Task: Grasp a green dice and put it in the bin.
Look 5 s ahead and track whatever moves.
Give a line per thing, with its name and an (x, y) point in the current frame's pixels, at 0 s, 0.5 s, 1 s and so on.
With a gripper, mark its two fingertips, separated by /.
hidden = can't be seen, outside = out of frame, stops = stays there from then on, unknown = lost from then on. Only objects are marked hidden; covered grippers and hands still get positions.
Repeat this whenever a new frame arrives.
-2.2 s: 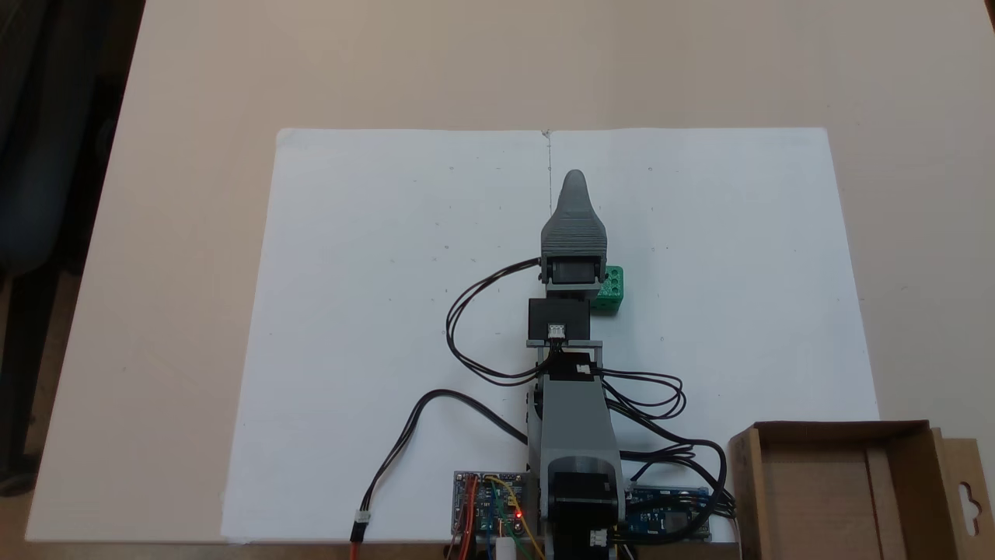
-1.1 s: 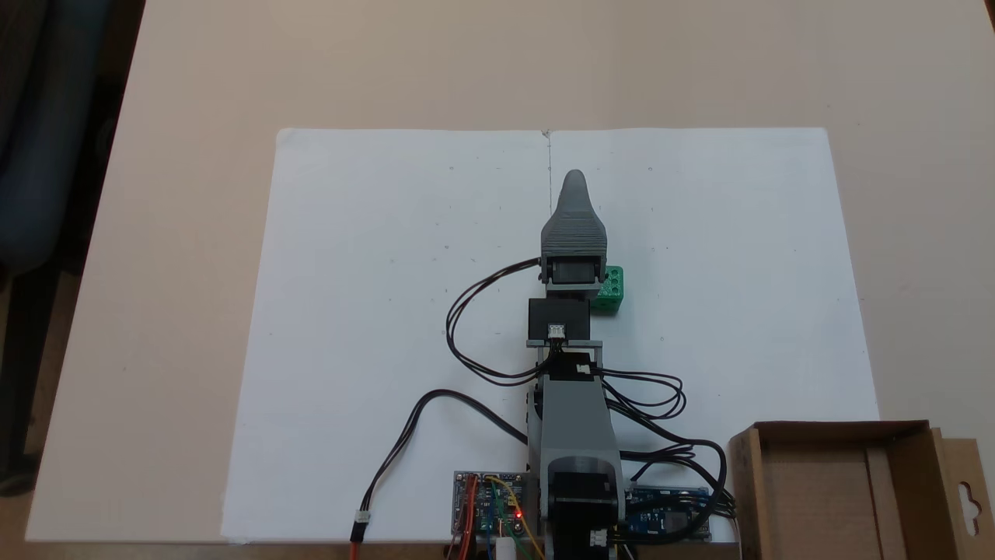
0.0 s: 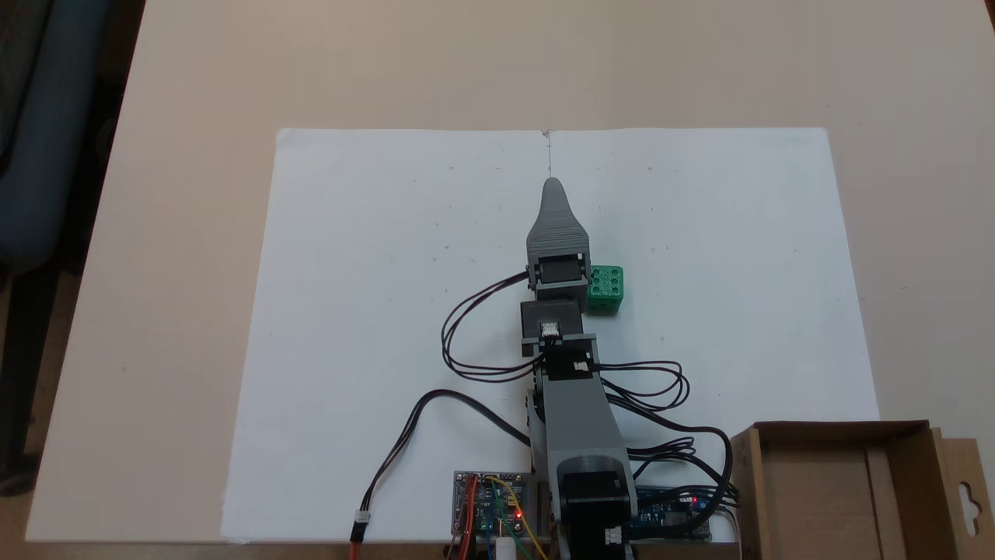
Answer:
gripper: (547, 171)/(542, 195) (551, 130)/(549, 178) (551, 195)/(551, 252) (564, 188)/(562, 248) (580, 179)/(585, 239) (620, 189)/(618, 249) (619, 215)/(615, 275) (609, 214)/(608, 274) (615, 220)/(607, 274) (616, 221)/(608, 270) (596, 216)/(593, 266)

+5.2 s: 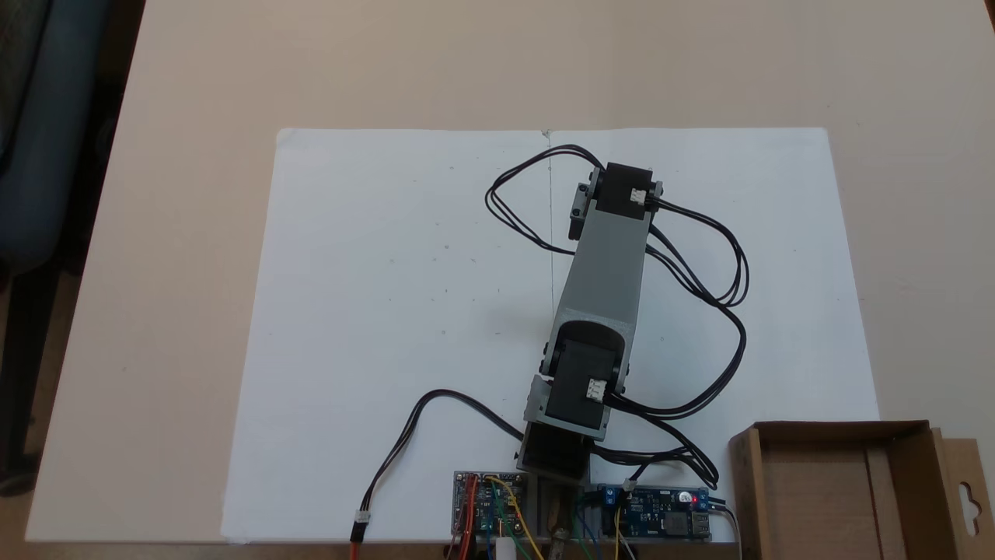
gripper: (595, 216)/(592, 267) (594, 218)/(591, 269) (590, 226)/(589, 278) (588, 225)/(590, 277) (592, 224)/(594, 275) (598, 227)/(600, 276) (597, 237)/(599, 282) (605, 238)/(605, 275) (604, 254)/(604, 279) (613, 219)/(613, 245) (769, 177)/(749, 204)

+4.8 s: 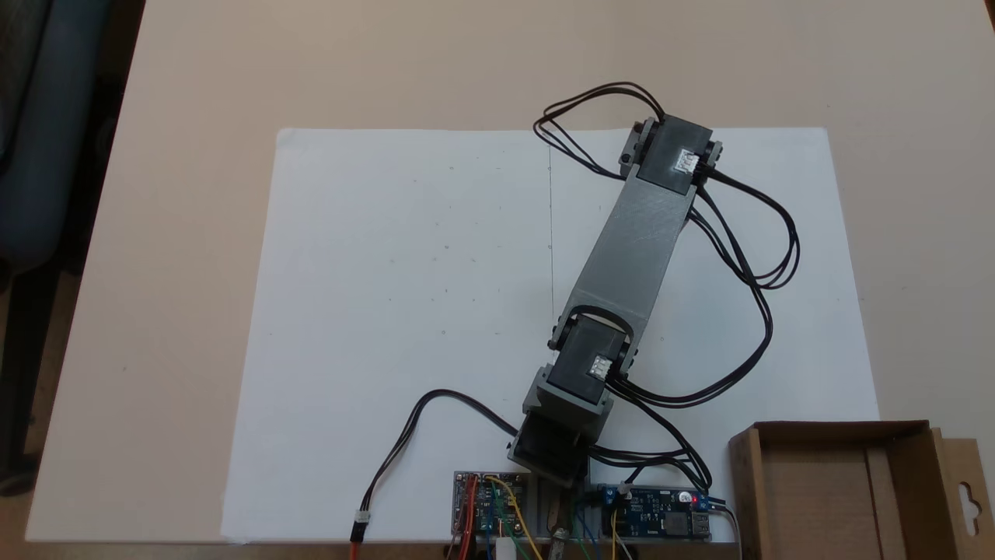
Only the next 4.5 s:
gripper: (665, 151)/(658, 180) (883, 308)/(849, 324) (926, 477)/(886, 481) (982, 425)/(902, 431) (808, 112)/(767, 164) (570, 101)/(567, 156) (560, 174)/(558, 224) (561, 190)/(558, 231) (567, 180)/(562, 210) (570, 174)/(565, 192)

